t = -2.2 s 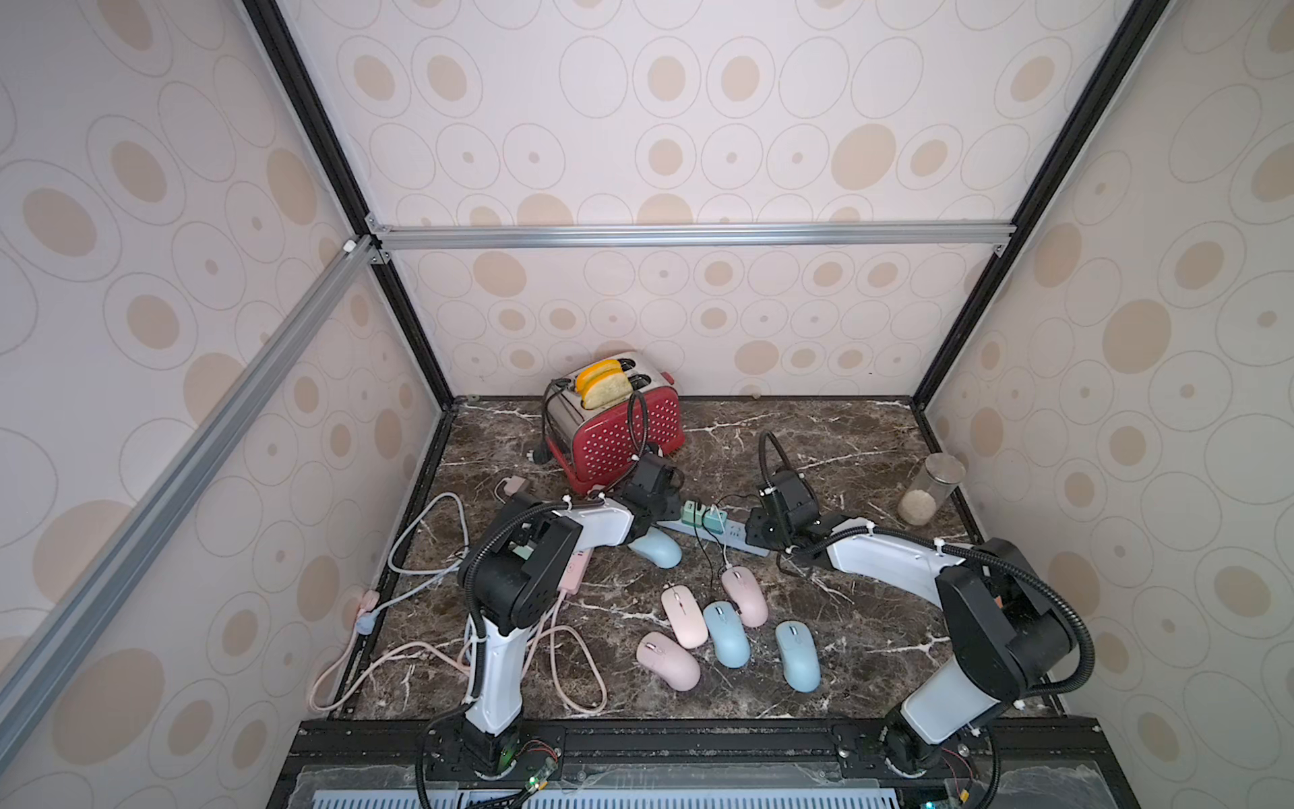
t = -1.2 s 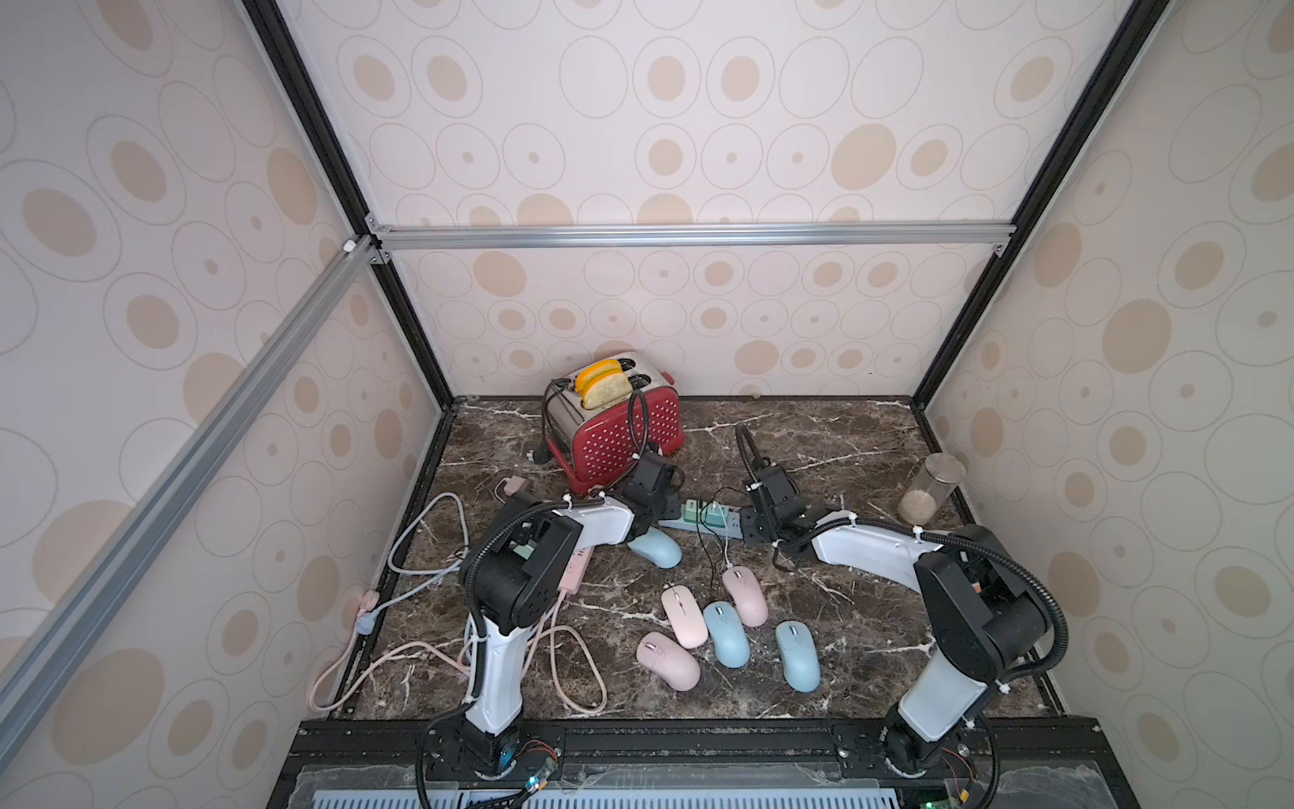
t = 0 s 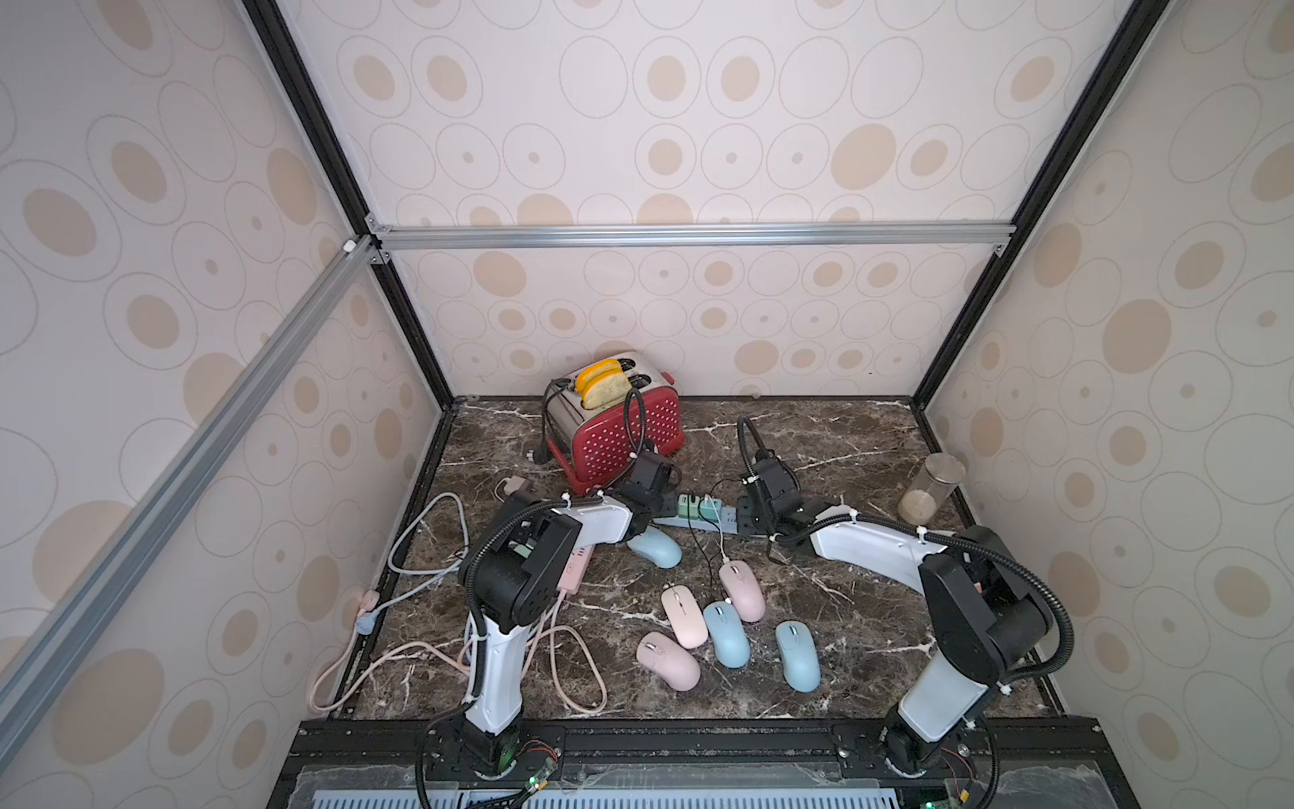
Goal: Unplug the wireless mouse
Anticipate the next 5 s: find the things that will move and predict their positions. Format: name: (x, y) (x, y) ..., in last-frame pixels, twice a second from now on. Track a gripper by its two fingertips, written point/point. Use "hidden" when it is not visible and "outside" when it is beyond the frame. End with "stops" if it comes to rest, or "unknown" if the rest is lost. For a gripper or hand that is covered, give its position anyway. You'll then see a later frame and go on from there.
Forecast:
right gripper: (740, 530)/(742, 506) (738, 530)/(741, 506) (740, 534)/(742, 510) (739, 529)/(738, 504) (726, 521)/(723, 496) (714, 514)/(708, 487) (725, 520)/(720, 494) (737, 527)/(733, 501) (748, 534)/(746, 508) (756, 526)/(753, 502) (764, 518)/(760, 496)

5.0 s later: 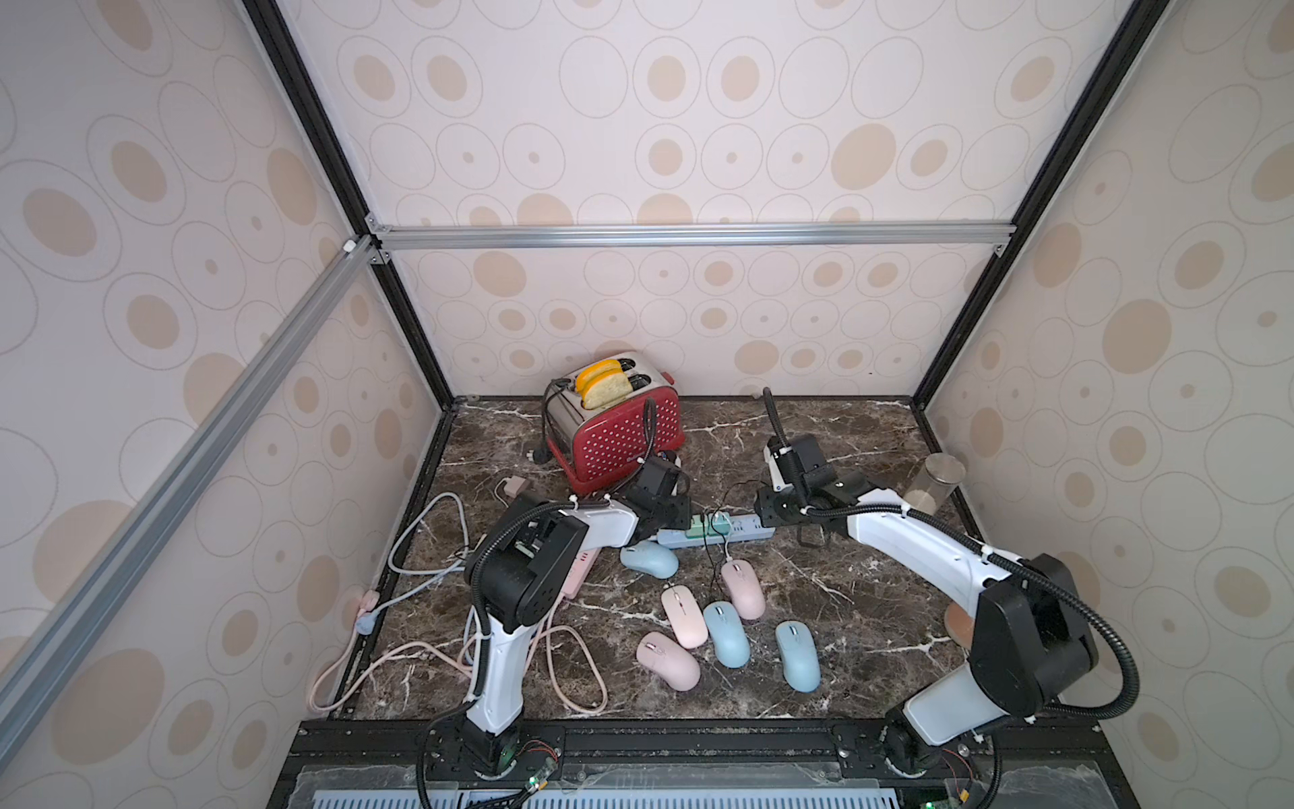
teal charger: (762, 502) (766, 483) (813, 502) hidden hidden hidden hidden (845, 566) stops
left gripper: (679, 534)/(685, 518) (692, 542)/(693, 524) (689, 542)/(692, 524) (679, 540)/(681, 520) (681, 562)/(683, 537) (683, 595)/(687, 565) (676, 632)/(684, 599) (660, 623)/(668, 590) (652, 620)/(658, 586) (650, 618)/(656, 585) (666, 610)/(671, 577)
right gripper: (764, 518)/(760, 496) (770, 502)/(764, 479) (813, 520)/(809, 496) (827, 585)/(833, 558) (810, 579)/(813, 550) (783, 582)/(784, 552) (738, 631)/(738, 600) (720, 657)/(727, 627) (715, 651)/(736, 627) (717, 647)/(740, 627) (723, 634)/(748, 614)

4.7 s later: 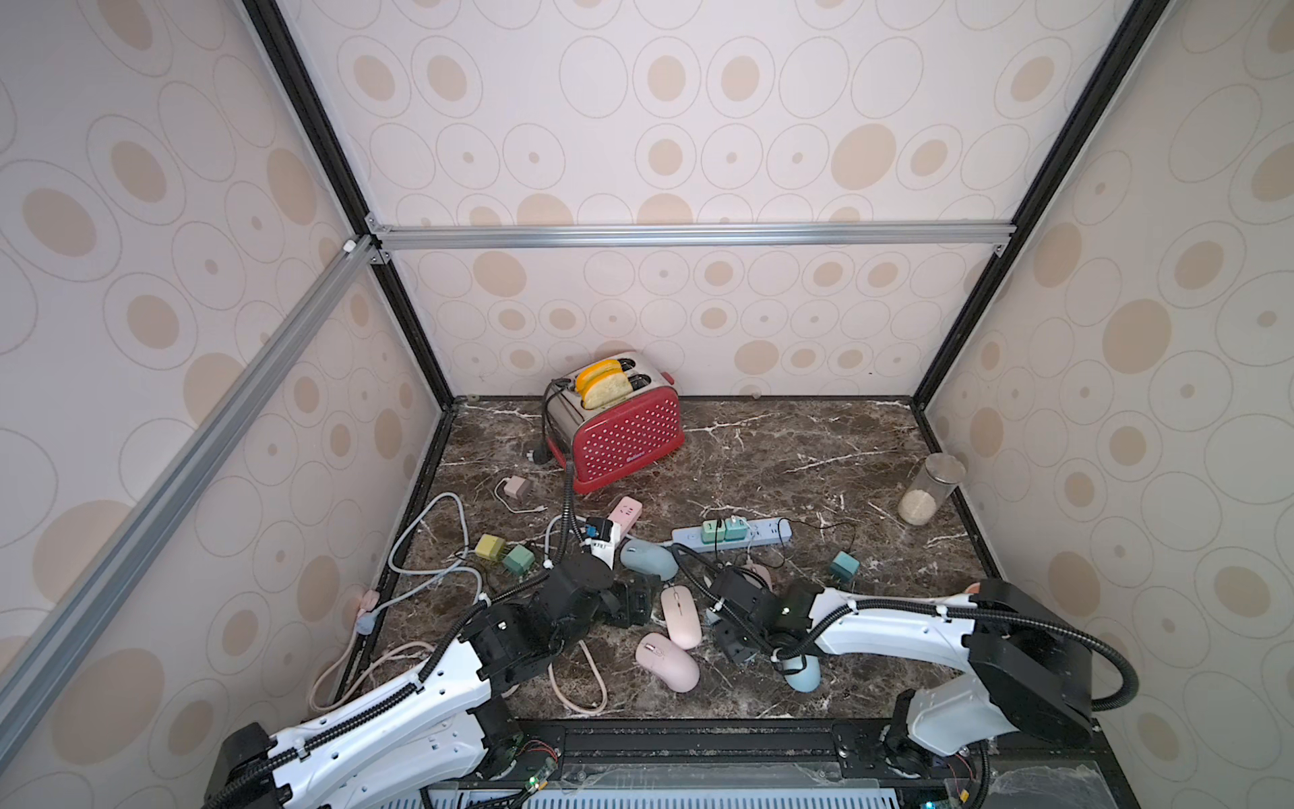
light blue mouse: (730, 633) (734, 605) (734, 605) (731, 599) (728, 595) (725, 601) (733, 630) (736, 639) stops
left gripper: (649, 617)/(655, 585) (677, 605)/(681, 572) (689, 595)/(692, 572) (694, 588)/(694, 571) (694, 580)/(694, 570) (690, 574)/(690, 565) (689, 572)/(689, 564) (700, 572)/(706, 560) (714, 571)/(727, 555) (728, 570)/(748, 550) (714, 558)/(734, 540)
right gripper: (718, 645)/(742, 627) (726, 627)/(752, 605) (726, 627)/(752, 605) (723, 621)/(749, 599) (720, 617)/(747, 595) (718, 622)/(744, 599) (724, 647)/(751, 627) (740, 627)/(760, 605) (758, 593)/(770, 569) (776, 560)/(780, 534) (775, 559)/(780, 534)

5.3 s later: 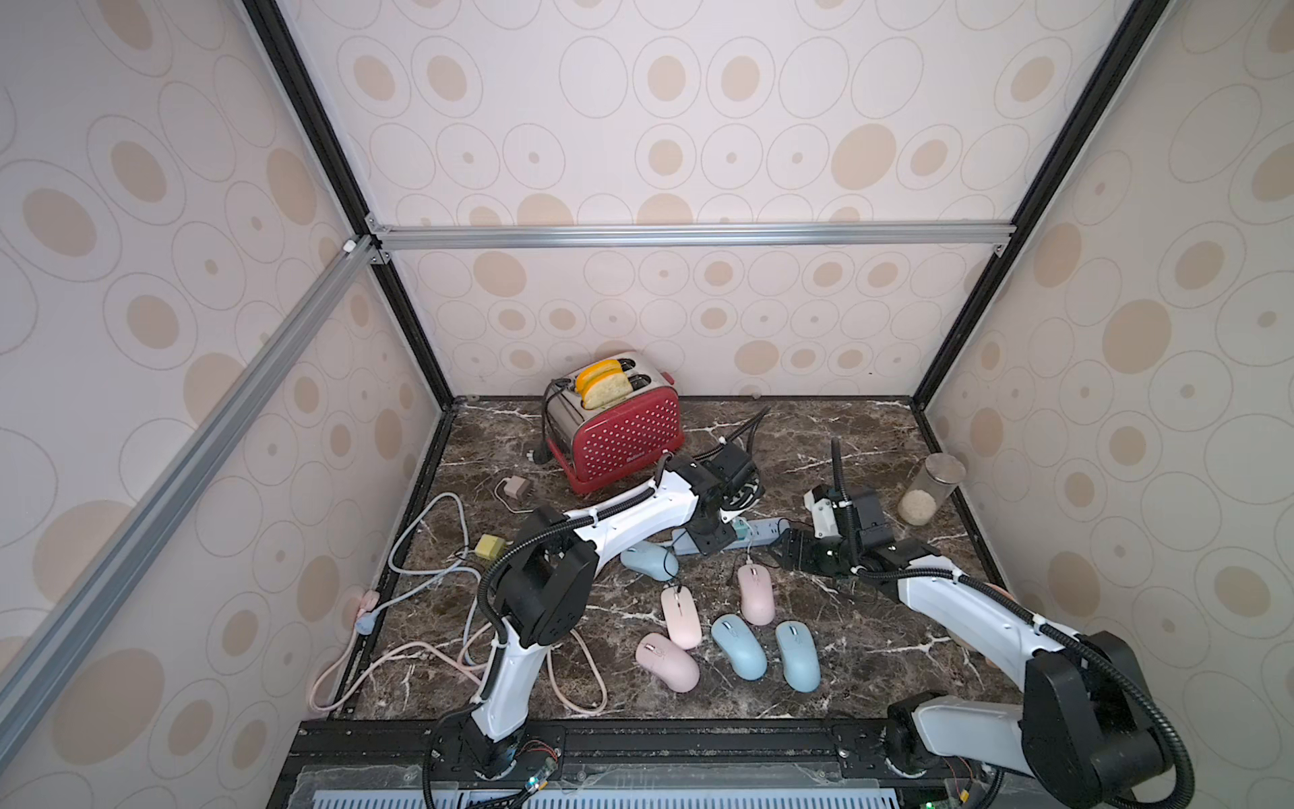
right gripper: (774, 558)/(780, 534) (774, 558)/(780, 534) (771, 558)/(780, 533) (761, 551)/(772, 527) (752, 539)/(764, 515) (747, 533)/(759, 508) (745, 529)/(758, 505) (745, 524)/(757, 502) stops

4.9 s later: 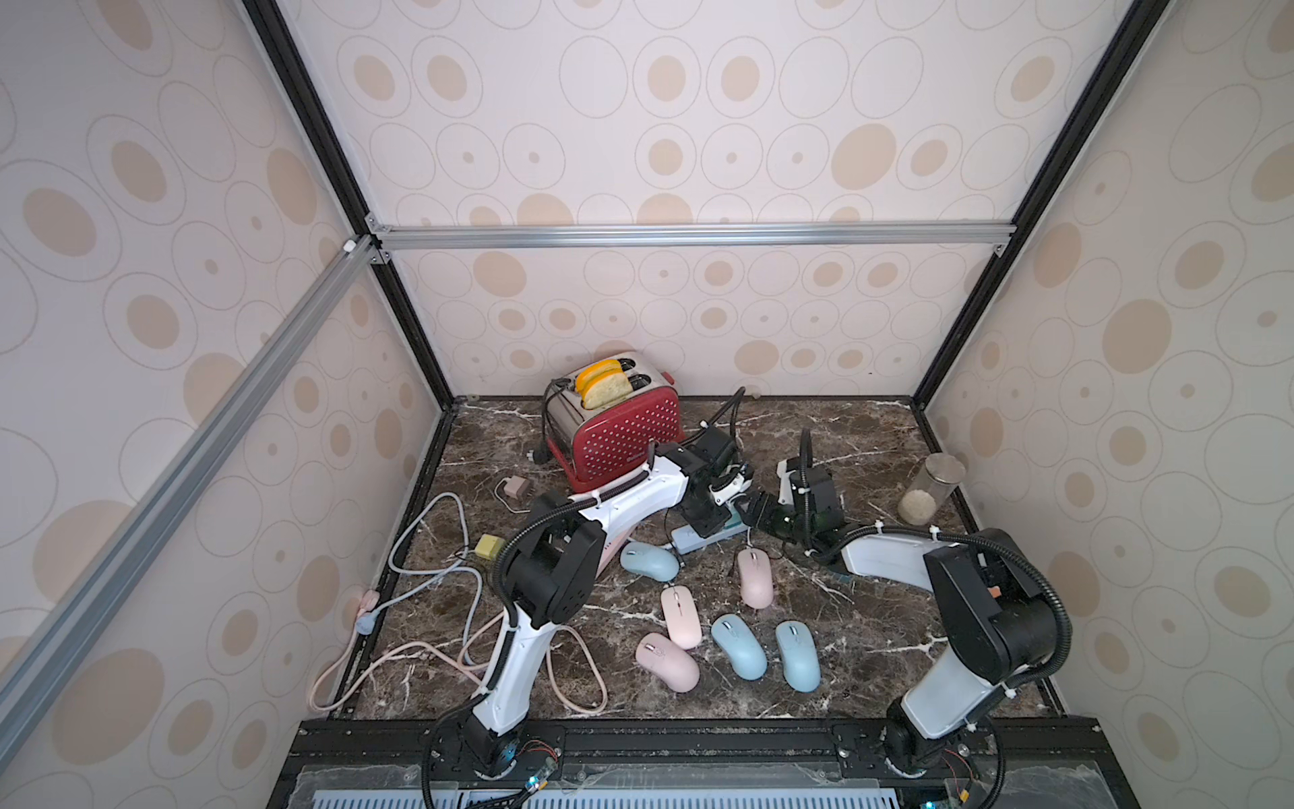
light green charger: hidden hidden hidden hidden hidden hidden (692, 477) (655, 538) (655, 538) hidden hidden
left gripper: (702, 536)/(718, 522) (696, 544)/(712, 528) (700, 540)/(716, 526) (698, 544)/(712, 529) (700, 540)/(715, 525) (702, 521)/(717, 504) (696, 479)/(712, 456) (698, 485)/(711, 449) (705, 488)/(707, 451) (689, 562)/(692, 530) (691, 560)/(693, 528)
right gripper: (742, 520)/(750, 498) (736, 522)/(740, 498) (736, 522)/(740, 498) (732, 521)/(736, 498) (732, 520)/(735, 498) (732, 520)/(732, 498) (736, 525)/(735, 502) (746, 551)/(751, 523) (760, 568)/(765, 537) (746, 597)/(770, 570) (748, 587)/(772, 565)

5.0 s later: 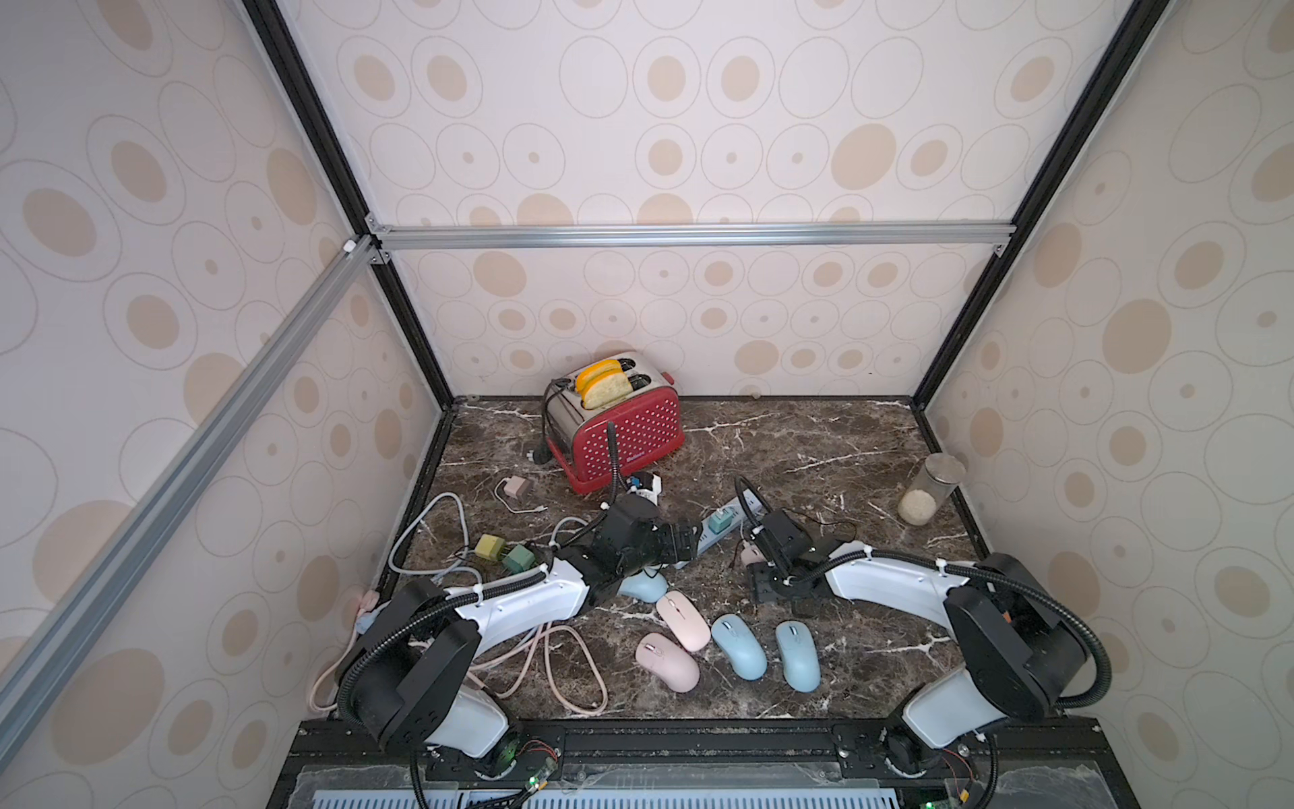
pink mouse: (760, 568) (778, 574) (778, 574) (776, 574) (773, 573) (756, 577) (746, 575) (741, 577) (742, 584) (747, 595) (750, 591)
left gripper: (692, 560)/(693, 528) (697, 560)/(699, 528) (701, 561)/(703, 527) (706, 564)/(708, 530) (708, 565)/(710, 530) (714, 565)/(712, 537) (721, 556)/(717, 538) (721, 551)/(718, 539) (721, 555)/(719, 545) stops

